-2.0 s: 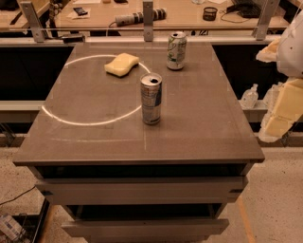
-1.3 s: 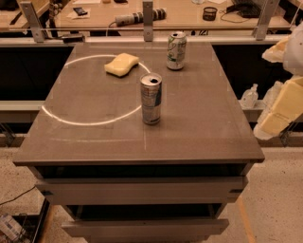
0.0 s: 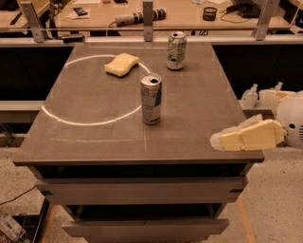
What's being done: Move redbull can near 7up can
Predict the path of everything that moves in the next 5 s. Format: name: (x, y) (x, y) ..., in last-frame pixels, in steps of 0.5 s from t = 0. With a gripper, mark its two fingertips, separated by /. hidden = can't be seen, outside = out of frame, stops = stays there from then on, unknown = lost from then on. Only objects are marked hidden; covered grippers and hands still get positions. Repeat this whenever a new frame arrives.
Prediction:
blue and silver redbull can: (151, 99) (151, 99) (151, 99) (151, 99) (151, 99) (151, 99) (151, 99) (151, 99) (151, 99) (151, 99) (157, 96)
robot gripper: (214, 141)/(260, 94) (207, 141)/(255, 94) (200, 141)/(250, 94) (186, 150)/(237, 101) (170, 155)/(220, 109) (152, 152)/(201, 107) (137, 146)/(182, 101) (130, 140)/(172, 96) (131, 128)/(164, 97) (137, 116)/(159, 99) (146, 111)/(165, 97)

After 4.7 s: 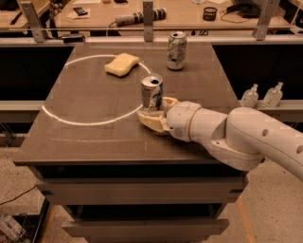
blue and silver redbull can: (152, 99) (159, 95) (166, 88) (173, 81) (176, 79) (176, 79) (177, 79) (177, 79) (184, 58) (195, 27) (199, 9)
robot gripper: (140, 114)/(160, 100) (148, 110)/(167, 96) (156, 103)/(174, 91) (163, 95)/(180, 84) (166, 92)/(183, 82) (166, 92)/(183, 82) (167, 92)/(184, 82) (167, 92)/(184, 82) (172, 72)/(192, 63) (181, 42)/(202, 34) (185, 24)/(207, 18)

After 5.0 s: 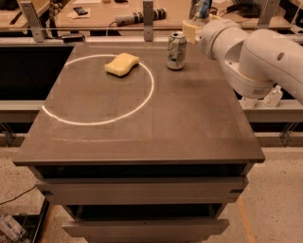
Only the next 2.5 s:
blue and silver redbull can: (199, 9) (209, 14) (213, 22) (211, 33) (205, 43) (200, 50)
robot gripper: (185, 24)/(207, 18) (195, 29)/(215, 24) (199, 36)/(218, 31) (198, 45)/(216, 41) (192, 55)/(210, 50) (189, 61)/(206, 56)

